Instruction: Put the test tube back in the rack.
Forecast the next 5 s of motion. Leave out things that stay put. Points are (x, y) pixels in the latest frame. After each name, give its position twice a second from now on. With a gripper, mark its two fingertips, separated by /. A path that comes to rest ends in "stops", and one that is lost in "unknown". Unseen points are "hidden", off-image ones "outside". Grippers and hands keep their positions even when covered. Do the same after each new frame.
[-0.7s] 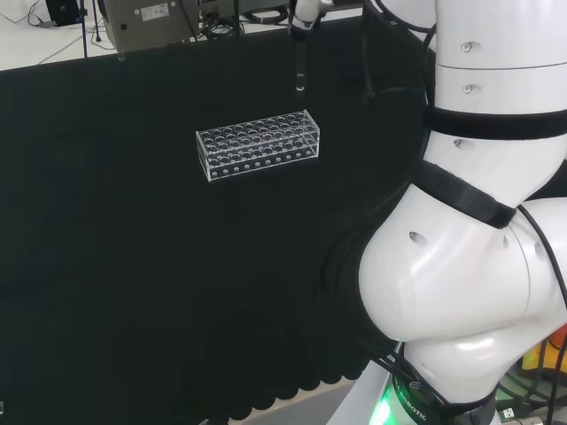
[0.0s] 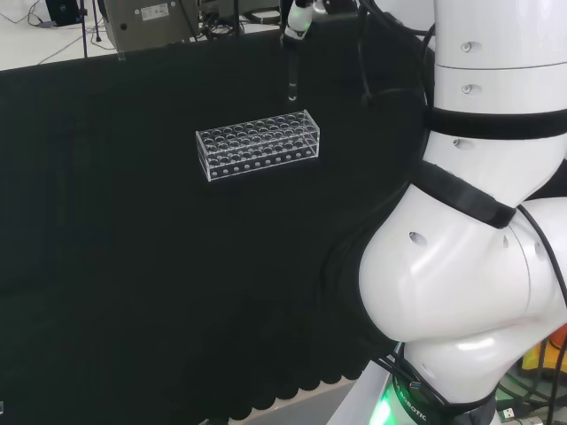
clear glass test tube: (292, 71) (296, 84) (299, 97) (300, 104) (301, 104) (301, 107) (300, 111) (299, 115) (297, 121) (296, 128) (294, 134)
robot gripper: (291, 47)/(291, 40) (295, 61)/(293, 54) (298, 74)/(296, 67) (299, 81)/(297, 74) (300, 81)/(298, 74) (300, 84)/(298, 77) (298, 88)/(297, 81) (297, 92)/(295, 85) (295, 101)/(293, 93) (292, 110)/(291, 101) (289, 119)/(288, 109)

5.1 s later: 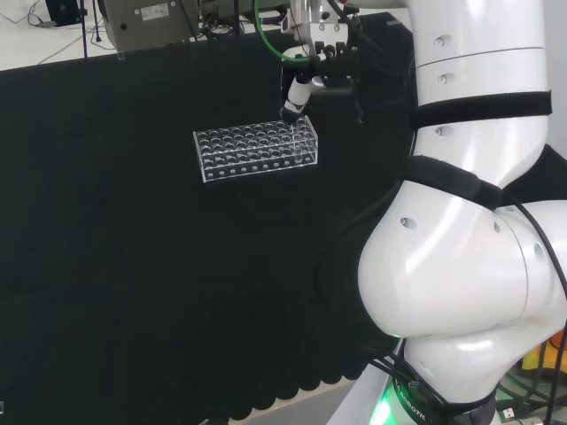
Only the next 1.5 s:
robot gripper: (289, 121)/(288, 111) (290, 108)/(287, 91) (291, 95)/(287, 71) (291, 84)/(286, 55)

